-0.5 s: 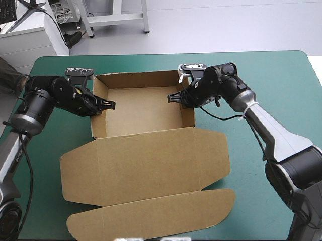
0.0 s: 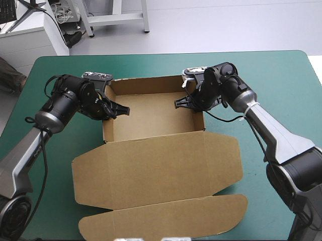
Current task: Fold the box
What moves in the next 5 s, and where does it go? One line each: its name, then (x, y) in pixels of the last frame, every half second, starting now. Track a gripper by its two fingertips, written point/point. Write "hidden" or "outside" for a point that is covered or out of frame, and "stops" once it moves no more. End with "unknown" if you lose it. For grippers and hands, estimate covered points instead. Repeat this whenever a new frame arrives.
brown cardboard box: (158, 161) (162, 164) (167, 167) (167, 167) (167, 168) (167, 168) (167, 168) (167, 168) (166, 168) (187, 159) (265, 129)
left gripper: (109, 116)/(112, 116) (116, 120)/(120, 120) (123, 123)/(127, 122) (120, 106)/(128, 105) (118, 89)/(128, 88) (99, 106)/(110, 113) (71, 143)/(79, 165) (63, 186)/(69, 212) (66, 196)/(71, 223) stops
right gripper: (195, 110)/(199, 110) (199, 116)/(203, 116) (203, 121)/(207, 120) (201, 104)/(210, 104) (199, 88)/(212, 87) (197, 89)/(213, 87) (196, 100)/(212, 98) (194, 111)/(210, 109) (197, 117)/(207, 115) (224, 112)/(228, 111) (317, 95)/(321, 96)

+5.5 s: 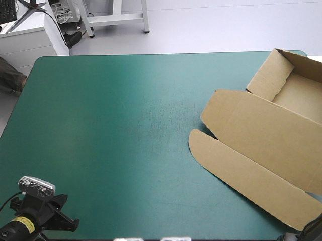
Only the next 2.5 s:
brown cardboard box: (281, 136) (284, 140) (287, 139) stops
right gripper: outside outside outside outside (305, 143)/(321, 143) (284, 201)/(308, 202)

